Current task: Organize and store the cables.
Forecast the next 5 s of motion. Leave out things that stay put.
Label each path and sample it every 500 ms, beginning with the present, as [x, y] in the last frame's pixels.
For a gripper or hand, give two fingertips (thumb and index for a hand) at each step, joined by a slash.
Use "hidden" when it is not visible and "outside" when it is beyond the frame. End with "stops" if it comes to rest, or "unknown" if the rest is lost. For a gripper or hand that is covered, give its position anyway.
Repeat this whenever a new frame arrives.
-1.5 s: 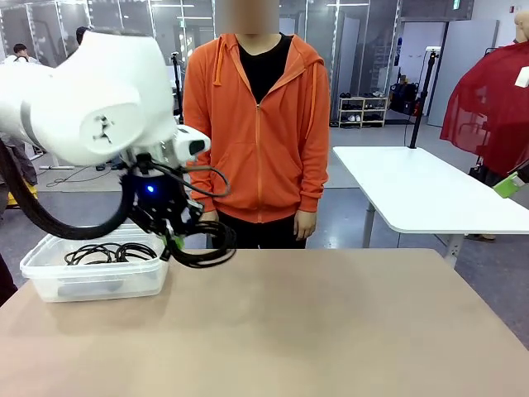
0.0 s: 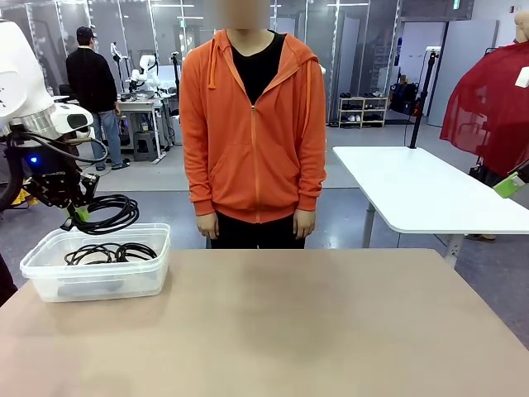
coiled black cable: [103, 214] [110, 209] [123, 213] [132, 228] [136, 241] [135, 245] [134, 250] stops
hand on the left: [217, 235]/[213, 239] [206, 235]/[203, 240] [206, 236]/[203, 241] [221, 237]/[217, 241] [227, 237]/[224, 241] [218, 239]/[214, 243] [209, 240]/[205, 244] stops
hand on the right: [294, 233]/[298, 239] [285, 234]/[289, 240] [287, 237]/[291, 242] [300, 240]/[304, 245] [308, 243]/[312, 248] [299, 243]/[303, 248] [290, 244]/[294, 248] stops
robot's left gripper: [83, 218]/[75, 218] [91, 211]/[83, 211] [105, 216]/[98, 216] [116, 234]/[109, 234] [119, 243]/[112, 244] [123, 242]/[101, 243] [130, 232]/[96, 234] stops

